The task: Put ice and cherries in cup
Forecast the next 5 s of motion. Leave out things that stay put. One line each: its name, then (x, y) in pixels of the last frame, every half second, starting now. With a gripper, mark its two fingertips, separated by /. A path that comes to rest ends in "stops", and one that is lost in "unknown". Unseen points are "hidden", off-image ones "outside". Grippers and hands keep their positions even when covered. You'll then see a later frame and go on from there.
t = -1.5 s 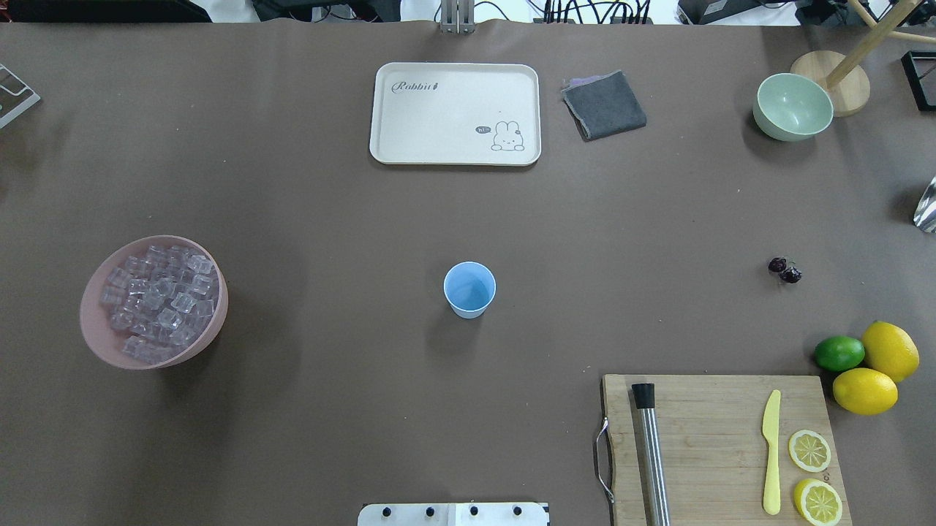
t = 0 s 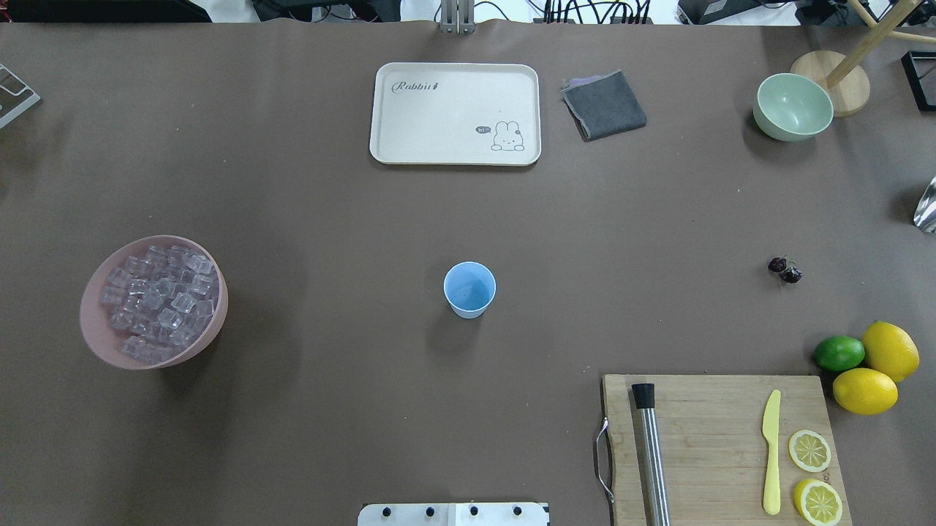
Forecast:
robot's left gripper: outside outside outside outside outside outside (25, 269)/(70, 292) (83, 286)/(111, 301) (105, 302)/(132, 319) (113, 320)/(139, 339) (113, 331)/(138, 349)

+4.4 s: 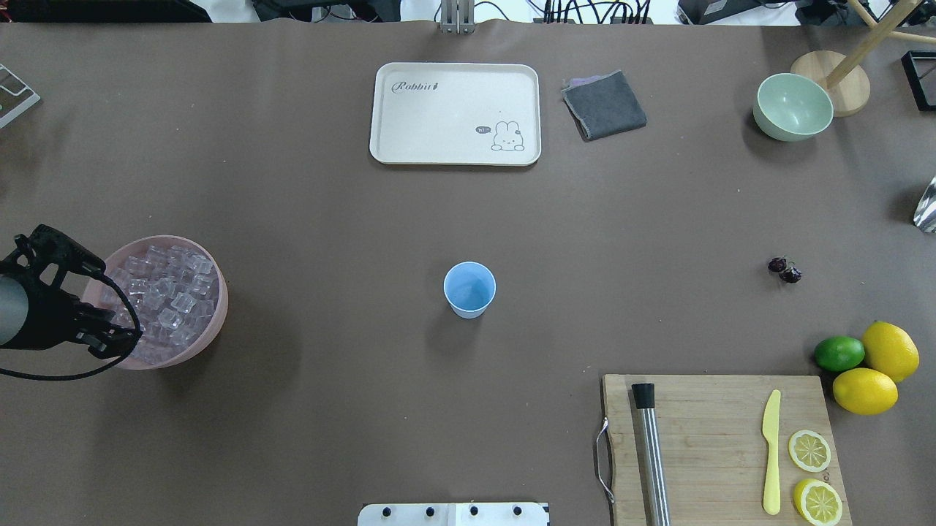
clear ice cube: (133, 346) (133, 346) (133, 346) (133, 347) (132, 348) (132, 346) (127, 339) (143, 327) (237, 299) (371, 282) hidden
robot's left gripper: (112, 318)/(138, 336) (113, 330)/(138, 348) (115, 336)/(139, 353) (116, 339)/(140, 356) (117, 340)/(138, 356) (121, 341)/(139, 353) (125, 340)/(136, 348) (127, 327)/(139, 333) (221, 293)/(235, 295) (368, 280)/(385, 279) (441, 263)/(457, 262)

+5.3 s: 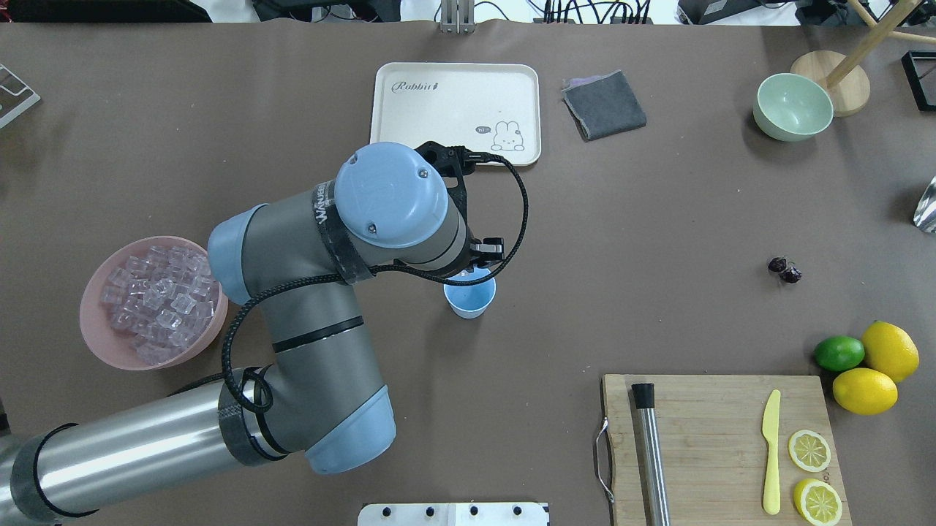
robot's left gripper: (453, 265)/(468, 265) (461, 272)/(477, 272) (450, 271)/(490, 271) (384, 262)/(435, 266) (235, 254)/(283, 269) (131, 280)/(174, 303) (139, 284)/(174, 305) (160, 277)/(187, 298) (166, 281)/(193, 302) (166, 284)/(193, 305) (167, 291)/(193, 311)

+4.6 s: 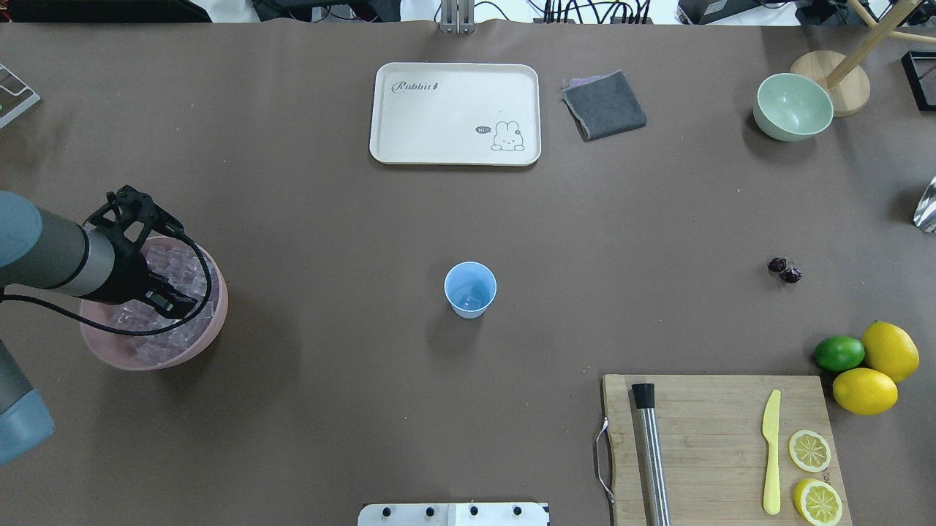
clear ice cube: (187, 319) (187, 319) (185, 317) (184, 312) (259, 291) (385, 280) (460, 283) (461, 288) (463, 292) stops
robot's left gripper: (166, 285)/(193, 305) (167, 292)/(194, 313) (177, 300)/(190, 310) (179, 298)/(189, 306) (224, 278)/(235, 285) (372, 288)/(385, 292) (448, 288)/(462, 290) (455, 285)/(480, 289) (373, 259)/(431, 267) (232, 265)/(285, 283) (137, 300)/(192, 315)
robot's right gripper: outside outside outside outside outside outside outside (912, 260)/outside stops

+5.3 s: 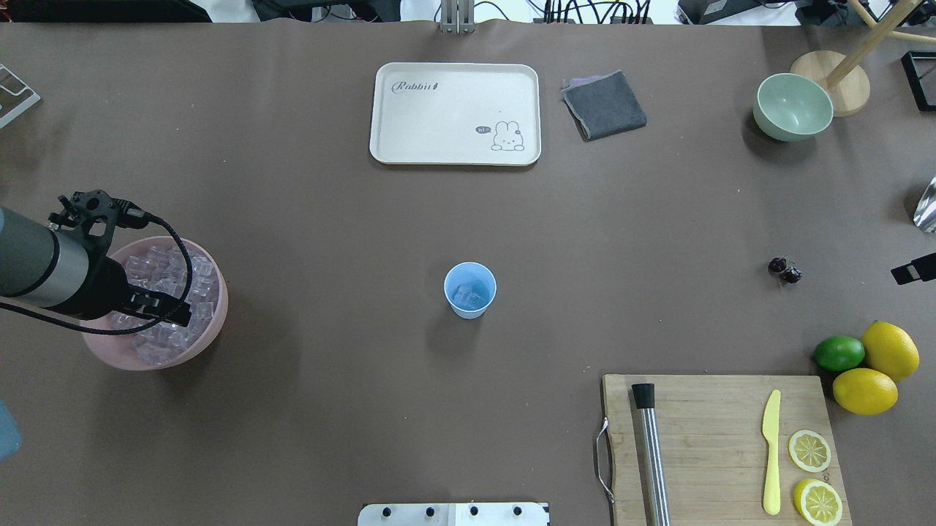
clear ice cube: (170, 319) (170, 319) (170, 319) (170, 319) (170, 319) (172, 321) (179, 318) (212, 291) (294, 275) (441, 278) (471, 279)
robot's left gripper: (135, 308)/(187, 320) (154, 312)/(185, 318) (152, 314)/(181, 319) (153, 315)/(180, 320) (155, 317)/(182, 322) (161, 318)/(179, 322) (165, 321)/(180, 323) (210, 285)/(225, 286) (360, 273)/(377, 271) (446, 275)/(464, 273) (463, 272)/(483, 271)
robot's right gripper: (908, 263)/outside (908, 264)/outside (908, 264)/outside (909, 265)/outside (909, 265)/outside (909, 266)/outside (909, 266)/outside (909, 266)/outside (905, 261)/outside (894, 259)/outside (889, 261)/(934, 244)

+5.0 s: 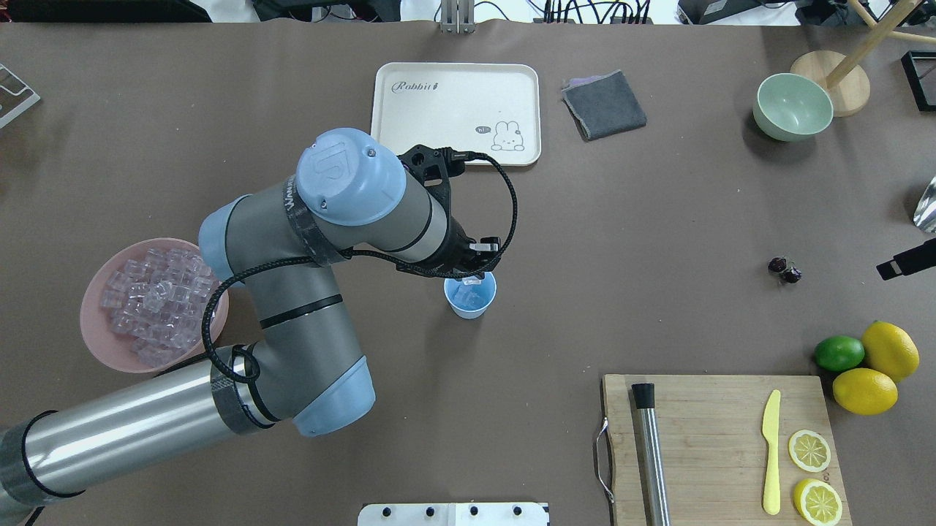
pair of dark cherries: (784, 270) (784, 270) (784, 270) (784, 270) (783, 270) (781, 269) (767, 260) (698, 238) (613, 245) (511, 270) hidden
robot's left gripper: (463, 272)/(483, 271) (441, 267)/(500, 262) (438, 261)/(497, 256) (438, 261)/(496, 256) (438, 261)/(496, 256) (436, 263)/(494, 258) (429, 265)/(487, 260) (363, 264)/(421, 263) (240, 242)/(294, 251) (125, 232)/(173, 250) (102, 233)/(147, 252)
robot's right gripper: (889, 261)/(934, 244) (850, 262)/(896, 242) (812, 255)/(854, 234) (792, 261)/(821, 244) (795, 264)/(816, 251) (798, 255)/(799, 254) (784, 243)/(786, 242) (715, 226)/(716, 226) (620, 240)/(622, 240) (521, 268)/(523, 268) (488, 278)/(489, 278)

